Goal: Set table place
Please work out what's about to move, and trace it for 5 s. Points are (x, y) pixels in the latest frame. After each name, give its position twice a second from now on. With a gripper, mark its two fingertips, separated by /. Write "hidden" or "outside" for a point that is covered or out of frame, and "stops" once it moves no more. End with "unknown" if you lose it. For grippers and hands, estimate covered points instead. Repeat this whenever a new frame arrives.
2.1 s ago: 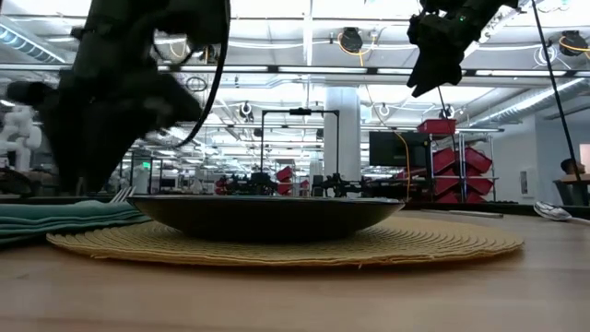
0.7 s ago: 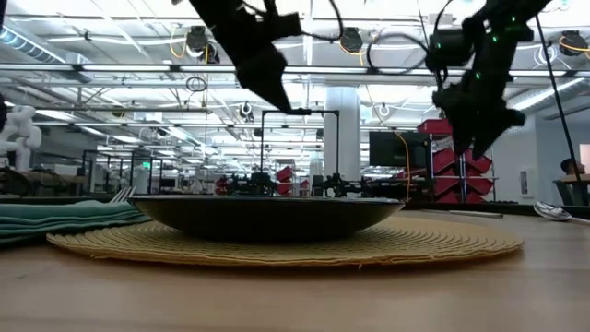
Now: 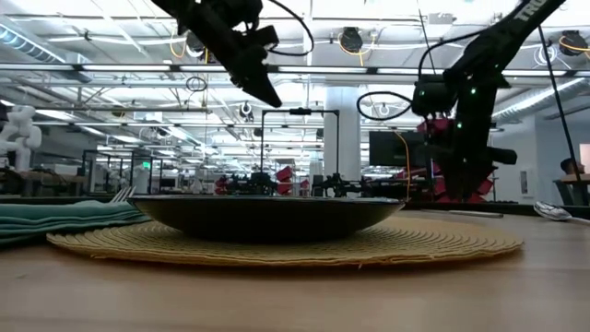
silver table knife: (461, 213) (461, 213) (459, 213) (470, 216) (487, 221) (513, 227) (538, 233) (531, 232) (525, 231) stops
robot's left gripper: (279, 105)/(280, 104) (266, 80)/(267, 78) (254, 55)/(254, 52) (249, 47)/(249, 44) (248, 48)/(248, 46) (246, 50)/(246, 48) (243, 54)/(242, 52) stops
robot's right gripper: (452, 201)/(464, 201) (456, 216)/(468, 214) (462, 221)/(464, 221) (469, 224)/(471, 224) (484, 222)/(486, 222) (505, 232)/(508, 233) (549, 234)/(553, 235) (527, 229)/(528, 229) (518, 226)/(533, 230) (505, 189)/(534, 196) (485, 194)/(505, 198)

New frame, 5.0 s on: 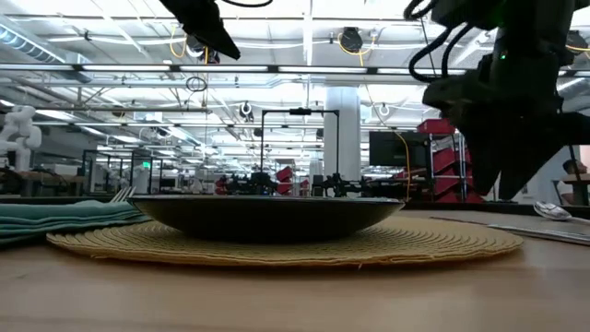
robot's right gripper: (485, 194)/(505, 198) (497, 218)/(516, 221) (501, 224)/(517, 224) (494, 223)/(499, 223) (508, 230)/(512, 229) (524, 232)/(528, 231) (524, 233)/(527, 232) (528, 234)/(530, 233) (518, 223)/(523, 222) (529, 162)/(536, 155) (554, 176)/(567, 174)

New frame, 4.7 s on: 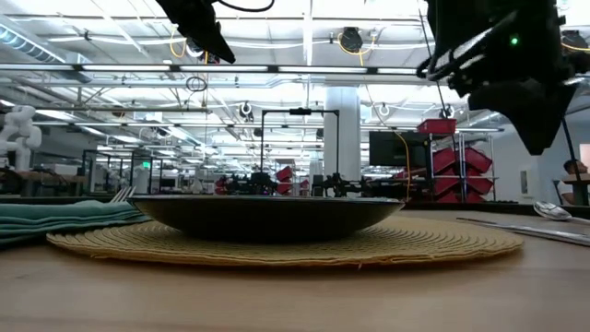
silver spoon: (561, 215) (561, 215) (561, 215) (562, 215) (564, 215) (565, 216) (556, 216) (508, 219) (535, 219) (546, 219) (553, 219)
robot's right gripper: (538, 153)/(546, 148) (532, 167)/(545, 167) (559, 200)/(570, 198) (557, 214)/(570, 210) (562, 215)/(574, 211) (588, 228)/outside (574, 225)/(575, 225) (495, 219)/(495, 219) (576, 226)/(576, 226) (564, 225)/(565, 225) (580, 227)/(580, 227)

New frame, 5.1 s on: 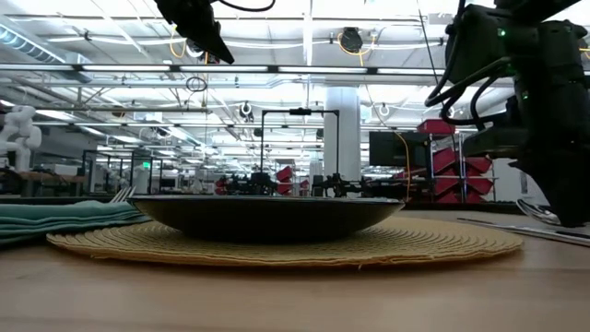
red translucent cup: hidden hidden hidden hidden hidden hidden hidden hidden hidden (117, 48) (164, 38)
robot's left gripper: (233, 61)/(231, 59) (233, 61)/(231, 59) (243, 52)/(243, 48) (153, 79)/(155, 74) (50, 45)/(51, 34) outside outside outside outside (112, 59)/(112, 59) (154, 29)/(154, 29)
robot's right gripper: (579, 226)/(581, 226) (570, 226)/(588, 226) (464, 115)/(475, 118) (404, 110)/(409, 111) (271, 64)/(274, 74) (262, 47)/(265, 59) (262, 46)/(264, 58) (267, 52)/(269, 64) (267, 52)/(270, 64) outside/(252, 12) (241, 35)/(249, 59)

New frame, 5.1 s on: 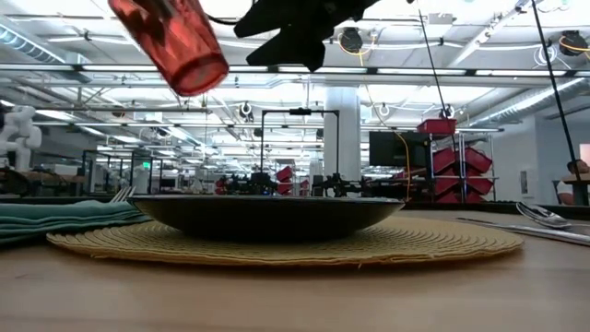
red translucent cup: (170, 39) (213, 30) (220, 34) (217, 35) (215, 31) (214, 34) (230, 75) (279, 148) (350, 184) (381, 192) (401, 192)
robot's left gripper: (165, 37)/(165, 37) (214, 26)/(214, 26) (232, 21)/(232, 21) (228, 23)/(228, 23) (212, 30)/(211, 26) outside (193, 11)/(192, 7) outside outside (190, 3)/(188, 0) (205, 44)/(204, 42)
robot's right gripper: (240, 33)/(250, 60) (238, 40)/(252, 66) (228, 31)/(241, 57) (225, 38)/(238, 59) (229, 42)/(242, 62) (229, 40)/(242, 60) (248, 70)/(260, 84) (297, 129)/(305, 131) (327, 151)/(331, 151) (350, 126)/(351, 125) (394, 147)/(392, 143)

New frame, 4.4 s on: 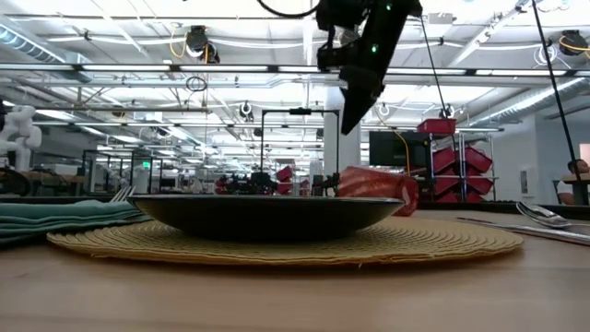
red translucent cup: (377, 192) (397, 192) (417, 192) (437, 193) (442, 193) (446, 194) (448, 193) (447, 193) (449, 192) (437, 191) (441, 192)
robot's left gripper: outside (195, 36)/(193, 35) (220, 71)/(219, 70) (241, 59)/(240, 56) (290, 95)/(290, 91) (343, 86)/(342, 81) (335, 90)/(334, 86) (343, 104)/(342, 100) (360, 116)/(359, 111) (371, 144)/(372, 140) (398, 149)/(403, 140)
robot's right gripper: (344, 136)/(345, 135) (402, 149)/(400, 146) (397, 144)/(394, 144) (420, 154)/(420, 156) (417, 129)/(422, 132) (450, 167)/(457, 167) (448, 193)/(448, 193) (470, 159)/(470, 159) (495, 200)/(495, 200) (475, 178)/(475, 178) (469, 165)/(469, 165)

